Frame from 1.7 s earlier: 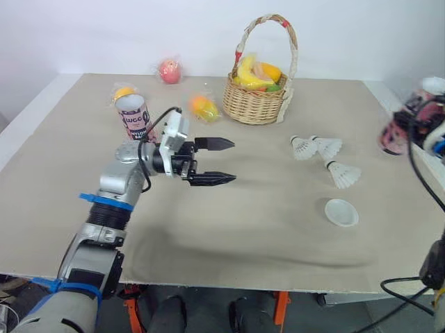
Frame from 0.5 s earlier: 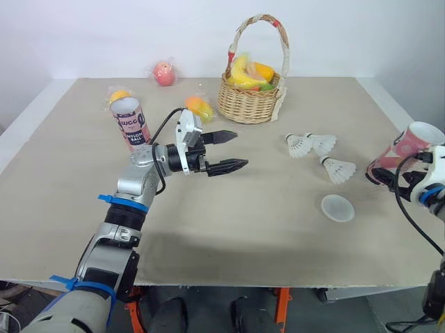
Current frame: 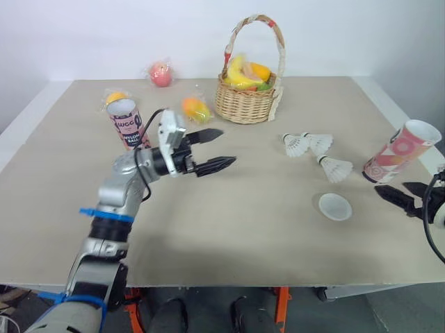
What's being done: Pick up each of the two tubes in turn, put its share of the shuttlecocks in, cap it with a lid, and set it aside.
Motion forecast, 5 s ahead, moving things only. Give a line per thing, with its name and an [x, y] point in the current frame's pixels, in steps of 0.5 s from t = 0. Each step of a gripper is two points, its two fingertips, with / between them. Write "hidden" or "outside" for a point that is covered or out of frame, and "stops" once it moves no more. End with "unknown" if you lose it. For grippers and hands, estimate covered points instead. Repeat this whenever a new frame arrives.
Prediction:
pink tube with navy lettering: [136, 124] [136, 124] [136, 124] [136, 124] [136, 124] [136, 123] [163, 127] [184, 165] [188, 183] stops
white shuttlecock: [300, 146] [300, 146] [300, 146] [300, 146] [300, 146] [300, 146] [297, 144] [296, 143] [296, 143] [284, 138] [271, 140]
left gripper: [224, 132]/[236, 158] [148, 144]/[172, 154] [122, 145]/[150, 146] [127, 141]/[154, 142] [130, 139]/[156, 140] [132, 138]/[154, 138] [162, 138]/[172, 152] [178, 168]/[177, 191] [181, 184]/[176, 206] stops
right gripper: [403, 183]/[374, 187] [297, 168]/[279, 186] [255, 163]/[241, 186] [261, 160]/[245, 184] [268, 159]/[249, 183] [269, 160]/[251, 184] [285, 161]/[265, 181] [299, 160]/[274, 173] [296, 139]/[275, 150] [289, 135]/[273, 149] [269, 132]/[261, 140]

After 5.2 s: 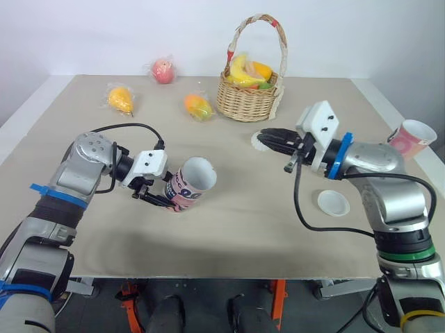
white shuttlecock: [266, 141] [270, 140] [275, 139] [278, 139] [281, 138] [284, 137] [241, 148] [228, 142] [216, 146] [197, 176] hidden
right gripper: [261, 130]/[257, 137] [267, 132]/[260, 140] [273, 133]/[264, 144] [275, 135]/[267, 144] [277, 136]/[270, 143] [280, 137]/[273, 142] [253, 155]/[249, 160] [249, 141]/[243, 148] [235, 152]/[229, 160] [230, 165]/[231, 184] [308, 168]/[300, 180]

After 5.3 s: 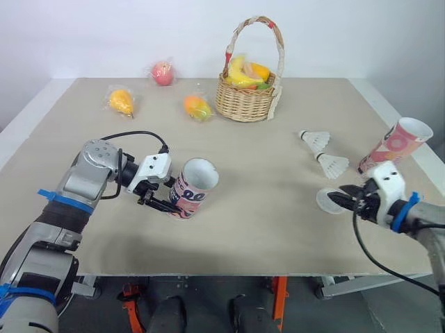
white shuttlecock: [332, 165] [334, 165] [334, 164] [294, 153] [253, 149] [206, 172] [196, 177] [195, 178] [195, 178] [195, 178] hidden
white shuttlecock: [316, 140] [316, 140] [316, 140] [316, 140] [316, 140] hidden hidden [316, 140] [316, 140] [297, 123] [246, 138]
right gripper: [339, 187]/[327, 194] [341, 171]/[326, 178] [335, 160]/[317, 171] [296, 156]/[285, 165] [256, 153]/[253, 163] [216, 149]/[224, 180] [281, 146]/[274, 167] [328, 140]/[310, 152] [310, 139]/[299, 145] [298, 131]/[292, 134] [259, 145]/[255, 151]

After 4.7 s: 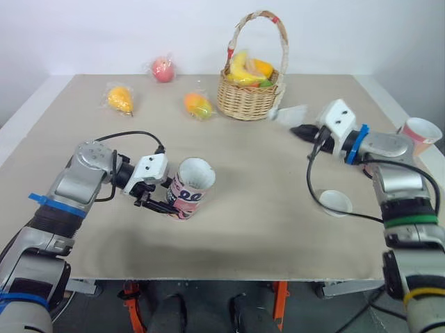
pink tube with navy lettering: [190, 188] [191, 188] [191, 187] [191, 187] [191, 187] [190, 187] [205, 177] [229, 190] [240, 197] stops
white shuttlecock: [289, 116] [217, 153] [197, 174] [197, 174] hidden [194, 173] [206, 161] [231, 174] [241, 181] stops
round white plastic lid: [334, 201] [334, 201] [334, 201] [334, 201] hidden [334, 201] [339, 205] [334, 202] [326, 197] [319, 193] [312, 190]
left gripper: [183, 189]/[179, 212] [184, 188]/[180, 211] [184, 188]/[180, 211] [184, 188]/[180, 210] [184, 188]/[181, 210] [184, 188]/[181, 210] [202, 180]/[204, 204] [227, 191]/[229, 216] [236, 198]/[238, 222] stops
right gripper: [294, 128]/[289, 130] [236, 157]/[232, 164] [207, 156]/[216, 187] [200, 164]/[202, 169] [191, 179]/[195, 183] [197, 156]/[200, 160] [263, 148]/[263, 155] [313, 168]/[309, 187] [325, 178]/[320, 198] [317, 176]/[313, 189] [308, 174]/[306, 181]

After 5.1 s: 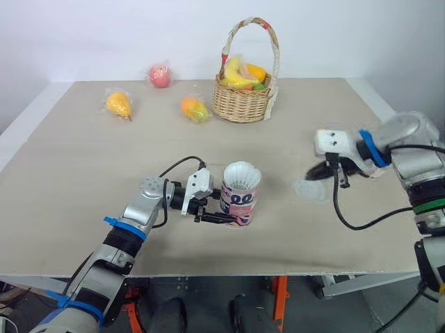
round white plastic lid: [311, 189] [287, 182] [263, 175] [248, 172] stops
right gripper: [307, 173]/[305, 179] [281, 166]/[280, 172] [255, 159]/[256, 164] [237, 156]/[240, 161] [233, 159]/[236, 163] [234, 157]/[236, 161] [230, 156]/[232, 160] [232, 158]/[234, 164] [233, 160]/[236, 165] [226, 148]/[241, 172] [232, 148]/[234, 154]

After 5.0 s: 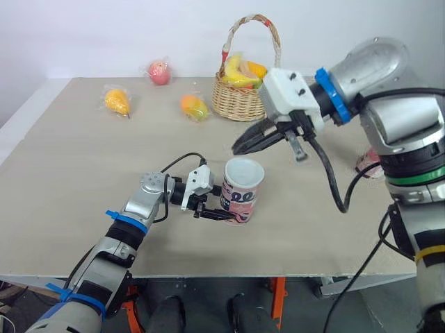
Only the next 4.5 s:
pink tube with navy lettering: [242, 191] [242, 191] [238, 190] [244, 188] [245, 176] [243, 176] [243, 177] [252, 171] [288, 163] [338, 154]
round white plastic lid: [245, 172] [245, 173] [241, 171] [247, 169] [248, 156] [245, 158] [245, 158] [255, 152] [296, 142] [352, 132]
left gripper: [236, 194]/[236, 216] [236, 194]/[236, 216] [232, 193]/[234, 215] [236, 189]/[237, 213] [221, 167]/[226, 198] [182, 163]/[184, 196] [177, 163]/[177, 203] [187, 164]/[187, 204] [200, 155]/[203, 191] [211, 142]/[220, 172]
right gripper: [232, 148]/[234, 154] [234, 173]/[237, 178] [231, 161]/[233, 167] [274, 147]/[272, 182] [271, 171]/[262, 201] [262, 174]/[252, 203] [243, 171]/[232, 196] [244, 165]/[231, 186] [278, 158]/[264, 175] [327, 153]/[309, 166]

